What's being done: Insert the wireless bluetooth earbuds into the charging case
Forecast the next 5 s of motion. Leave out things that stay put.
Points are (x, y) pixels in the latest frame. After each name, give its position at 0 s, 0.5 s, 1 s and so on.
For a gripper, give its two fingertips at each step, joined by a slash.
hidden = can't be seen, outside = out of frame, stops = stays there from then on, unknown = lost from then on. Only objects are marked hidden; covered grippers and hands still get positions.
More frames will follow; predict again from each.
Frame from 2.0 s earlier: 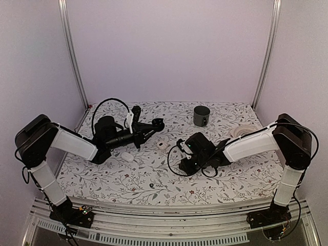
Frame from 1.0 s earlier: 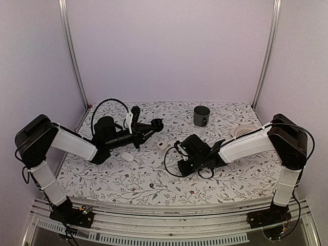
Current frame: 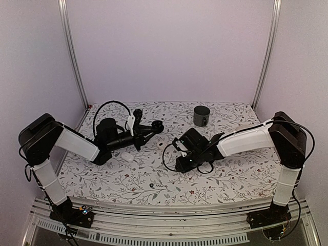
black charging case: (157, 127) (157, 127) (157, 127) (157, 127) (158, 126) (169, 133) (174, 143) (177, 151) (179, 156) (179, 158) (178, 159)
black earbud: hidden hidden hidden hidden (182, 155) (179, 148) hidden hidden hidden hidden hidden
robot's left gripper: (154, 129)/(156, 131) (154, 129)/(156, 131) (154, 129)/(156, 131) (154, 129)/(156, 131) (154, 129)/(156, 131) (165, 135)/(166, 138) (169, 148)/(170, 152) (171, 155)/(172, 159) (173, 158)/(174, 162) (174, 159)/(175, 162) (175, 161)/(175, 165)
robot's right gripper: (176, 168)/(181, 166) (176, 165)/(180, 164) (176, 167)/(181, 165) (178, 166)/(180, 165) (182, 161)/(183, 161) (180, 147)/(181, 147) (181, 154)/(181, 154) (180, 158)/(181, 158) (180, 160)/(181, 160) (180, 161)/(181, 161) (181, 163)/(181, 163)

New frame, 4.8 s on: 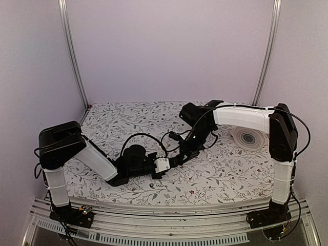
black charging case: (179, 160) (176, 158) (171, 156) (164, 153) (164, 151) (164, 149) (164, 148) (169, 148) (176, 149) (175, 149) (170, 149)
black earbud: hidden hidden (186, 169) (195, 179) (196, 180) hidden hidden (191, 154) (188, 152) (189, 161) (194, 175)
robot's left gripper: (175, 161)/(175, 164) (173, 162)/(174, 165) (162, 156)/(163, 159) (159, 155)/(160, 158) (161, 152)/(162, 155) (161, 151)/(162, 154) (160, 150)/(162, 153) (162, 152)/(163, 154) (172, 151)/(173, 155) (171, 149)/(172, 152) (166, 150)/(167, 153)
robot's right gripper: (181, 163)/(181, 163) (181, 164)/(181, 164) (186, 168)/(188, 168) (195, 167)/(200, 166) (197, 180)/(202, 177) (194, 184)/(199, 181) (192, 179)/(194, 178) (196, 167)/(197, 166) (188, 150)/(188, 149) (187, 156)/(188, 155) (193, 172)/(195, 173)

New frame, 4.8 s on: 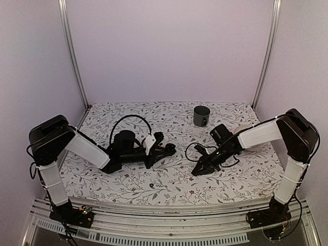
robot's right gripper: (193, 173)/(194, 174) (195, 166)/(200, 167) (195, 180)/(200, 179) (193, 180)/(196, 179) (193, 180)/(195, 180) (198, 177)/(198, 177) (199, 173)/(200, 173) (198, 172)/(203, 171) (198, 178)/(203, 178) (198, 178)/(202, 178) (198, 177)/(199, 177)

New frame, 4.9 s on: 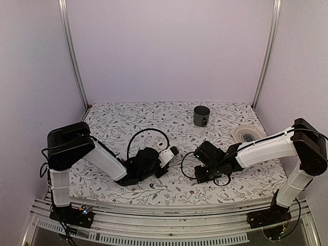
black charging case: (174, 151) (175, 150) (175, 148) (176, 142) (176, 137) (176, 139) (178, 138) (180, 138) (181, 139) stops
black earbud: hidden hidden (194, 159) (191, 153) (189, 148) (186, 146) (184, 144) (183, 143) (184, 143) hidden hidden
robot's left gripper: (167, 156)/(169, 159) (169, 154)/(170, 157) (172, 151)/(173, 154) (173, 142)/(175, 145) (172, 141)/(174, 144) (172, 142)/(175, 145) (174, 143)/(176, 146) (178, 142)/(180, 145) stops
robot's right gripper: (198, 177)/(199, 177) (200, 164)/(200, 164) (196, 163)/(196, 163) (193, 158)/(193, 158) (192, 152)/(192, 152) (189, 150)/(189, 150) (187, 148)/(187, 149) (185, 145)/(185, 145) stops

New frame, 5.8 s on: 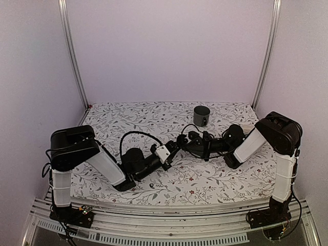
black charging case: (182, 140) (181, 141) (181, 141) (181, 142) (178, 142) (150, 134) (139, 131) stops
robot's left gripper: (179, 144)/(181, 147) (179, 145)/(181, 148) (178, 145)/(180, 148) (178, 146)/(181, 149) (176, 146)/(178, 149) (146, 135)/(149, 137) (137, 135)/(140, 136) stops
robot's right gripper: (183, 148)/(183, 148) (183, 147)/(183, 147) (183, 146)/(183, 147) (184, 143)/(184, 143) (185, 140)/(185, 141) (176, 152)/(181, 152) (169, 159)/(174, 155) (166, 167)/(172, 161) (166, 167)/(173, 162) (166, 161)/(173, 158) (167, 162)/(172, 158)

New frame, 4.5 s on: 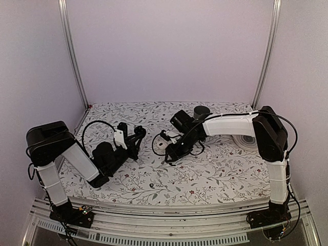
black charging case: (140, 131) (141, 131) (141, 131) (141, 131) (141, 130) (141, 130) (141, 130) (144, 129) (153, 126) (162, 123) (165, 122)
black earbud: (172, 165) (172, 165) (172, 165) hidden hidden hidden (174, 162) (172, 147) (166, 127) (163, 116) hidden
robot's left gripper: (138, 135)/(141, 136) (139, 135)/(142, 136) (140, 135)/(143, 136) (140, 135)/(142, 136) (140, 134)/(142, 135) (139, 134)/(142, 135) (139, 134)/(142, 135) (141, 134)/(144, 135) (150, 130)/(153, 131) (161, 125)/(163, 126) (164, 127)/(166, 129)
robot's right gripper: (166, 161)/(173, 158) (167, 162)/(172, 158) (167, 164)/(170, 159) (169, 166)/(172, 161) (169, 165)/(171, 162) (169, 163)/(170, 162) (171, 160)/(171, 159) (169, 146)/(169, 145) (165, 122)/(165, 122) (161, 114)/(162, 114) (163, 116)/(163, 116)

